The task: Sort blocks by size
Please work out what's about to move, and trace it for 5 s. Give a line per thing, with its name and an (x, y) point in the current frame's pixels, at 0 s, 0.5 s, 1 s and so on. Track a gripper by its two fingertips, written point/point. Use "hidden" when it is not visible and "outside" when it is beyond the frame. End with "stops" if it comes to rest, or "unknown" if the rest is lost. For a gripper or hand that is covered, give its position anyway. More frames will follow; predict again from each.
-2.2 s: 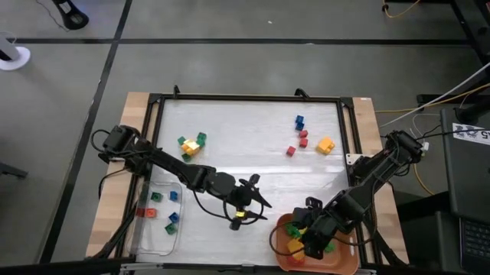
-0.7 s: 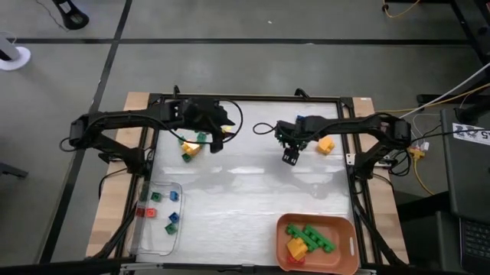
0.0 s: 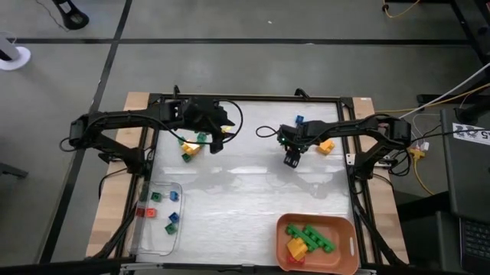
red cube: hidden hidden (249, 147) (243, 139) (242, 137) (243, 137) (243, 136) (241, 138) (225, 154) (177, 184) (166, 197)
robot's left gripper: (234, 126)/(235, 134) (231, 135)/(231, 143) (223, 141)/(223, 151) (229, 140)/(229, 149) (243, 136)/(243, 144) (244, 133)/(244, 142) (242, 130)/(242, 136) (242, 135)/(242, 140) (230, 149)/(230, 155) (173, 188)/(174, 194) (155, 197)/(158, 203)
robot's right gripper: (291, 155)/(294, 147) (276, 155)/(278, 151) (244, 148)/(244, 143) (244, 141)/(241, 136) (243, 140)/(241, 136) (243, 139)/(241, 135) (243, 139)/(241, 135) (243, 140)/(241, 135) (244, 145)/(241, 136) (245, 151)/(244, 144) (245, 152)/(244, 145)

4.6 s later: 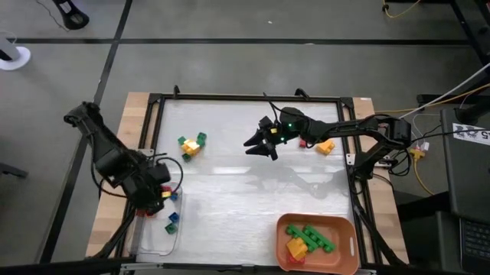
red cube: (166, 191) (166, 198) (167, 206) (167, 210) stops
green cube: (200, 143) (200, 143) (200, 143) (200, 143) hidden hidden (200, 143) hidden hidden hidden (167, 201)
robot's left gripper: (165, 191)/(167, 197) (155, 196)/(159, 204) (176, 175)/(180, 185) (192, 139)/(198, 147) (194, 129)/(200, 137) (197, 136)/(201, 143) (199, 138)/(205, 144) (198, 143)/(202, 149) (203, 141)/(205, 144) (187, 152)/(189, 156) (159, 188)/(162, 193)

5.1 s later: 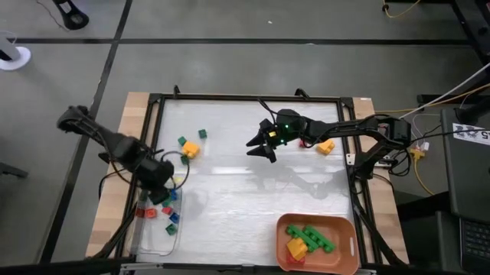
red cube: (167, 210) (159, 221) stops
green cube: (167, 201) (175, 207) stops
green cube: (185, 160) (185, 160) hidden hidden hidden hidden hidden hidden hidden (172, 202) (172, 202)
robot's left gripper: (158, 194)/(162, 200) (172, 196)/(174, 203) (194, 172)/(196, 179) (184, 156)/(188, 163) (182, 159)/(186, 166) (183, 158)/(188, 164) (189, 156)/(192, 162) (194, 163)/(195, 165) (185, 188)/(185, 190) (167, 193)/(169, 197) (179, 190)/(180, 196)

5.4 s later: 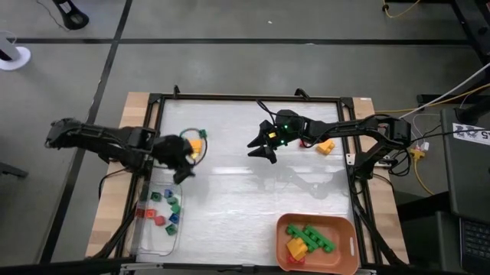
robot's left gripper: (193, 169)/(195, 175) (179, 136)/(184, 140) (174, 135)/(180, 139) (177, 139)/(183, 143) (179, 136)/(184, 140) (180, 139)/(185, 143) (184, 140)/(187, 142) (173, 144)/(176, 147) (165, 175)/(168, 178) (166, 201)/(169, 206) (163, 204)/(165, 212)
robot's right gripper: (248, 154)/(247, 146) (248, 154)/(247, 146) (248, 154)/(247, 146) (248, 154)/(247, 146) (248, 154)/(247, 146) (248, 154)/(248, 146) (249, 155)/(248, 147) (261, 133)/(264, 126) (284, 130)/(292, 125) (292, 137)/(301, 132) (293, 138)/(302, 134)

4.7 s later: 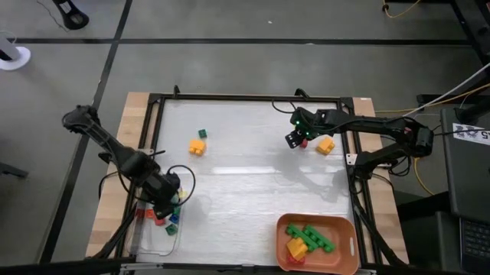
red cube: (303, 143) (303, 143) (303, 143) (303, 143) (303, 143) hidden (259, 145) (248, 154) (243, 158) stops
robot's left gripper: (163, 204)/(166, 210) (169, 200)/(170, 207) (178, 190)/(178, 198) (184, 186)/(184, 194) (184, 187)/(185, 195) (193, 186)/(194, 194) (214, 173)/(216, 181) (235, 159)/(238, 167) (239, 156)/(241, 164) (242, 153)/(244, 162) (243, 155)/(244, 161)
robot's right gripper: (294, 138)/(303, 133) (293, 138)/(303, 135) (299, 139)/(309, 137) (299, 142)/(309, 140) (300, 144)/(309, 143) (294, 148)/(300, 146) (257, 148)/(260, 146) (244, 160)/(245, 157) (241, 161)/(241, 158) stops

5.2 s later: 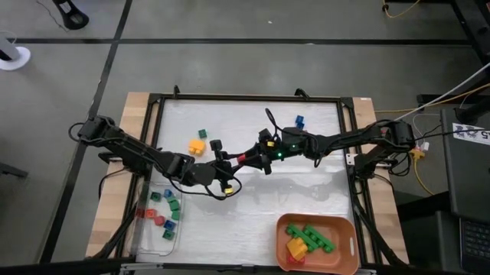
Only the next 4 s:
red cube: (241, 158) (204, 188) (181, 200) (170, 201) stops
robot's left gripper: (243, 157)/(244, 163) (217, 180)/(218, 186) (167, 200)/(168, 205) (165, 191)/(167, 201) (192, 161)/(196, 170) (197, 130)/(202, 137) (198, 130)/(201, 137) (203, 129)/(206, 136) (203, 127)/(206, 134)
robot's right gripper: (239, 161)/(239, 155) (243, 150)/(242, 144) (247, 138)/(249, 134) (247, 139)/(250, 134) (247, 139)/(249, 135) (248, 140)/(251, 136) (251, 144)/(254, 139) stops

